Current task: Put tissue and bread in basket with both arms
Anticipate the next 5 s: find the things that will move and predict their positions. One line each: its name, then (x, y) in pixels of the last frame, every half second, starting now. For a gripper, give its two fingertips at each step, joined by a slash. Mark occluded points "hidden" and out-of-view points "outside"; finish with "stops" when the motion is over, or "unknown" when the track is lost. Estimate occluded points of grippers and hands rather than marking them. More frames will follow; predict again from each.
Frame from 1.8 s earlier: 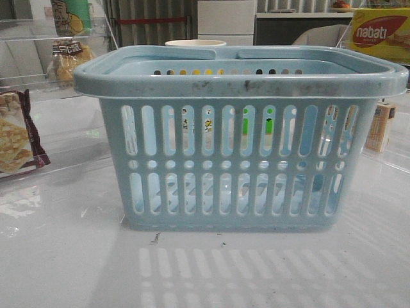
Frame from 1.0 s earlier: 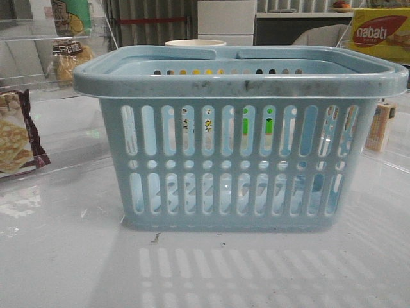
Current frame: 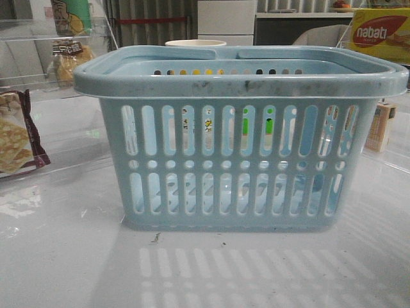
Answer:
black tissue pack: hidden hidden hidden hidden hidden hidden hidden (286, 17) (272, 96) (270, 153) (279, 173)
robot's right gripper: outside outside outside outside outside outside outside outside (272, 73)/(297, 72) (301, 20)/(337, 21) outside

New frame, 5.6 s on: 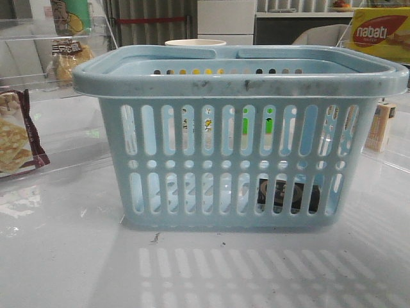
bread in clear wrapper: (70, 62) (70, 62) (70, 62) (72, 61) hidden (172, 33) (182, 116) (188, 165) stops
robot's left gripper: outside (9, 35)/(46, 33) (56, 49)/(88, 52) (73, 65)/(89, 68) (58, 17)/(65, 18) outside (189, 64)/(216, 70) outside outside outside outside

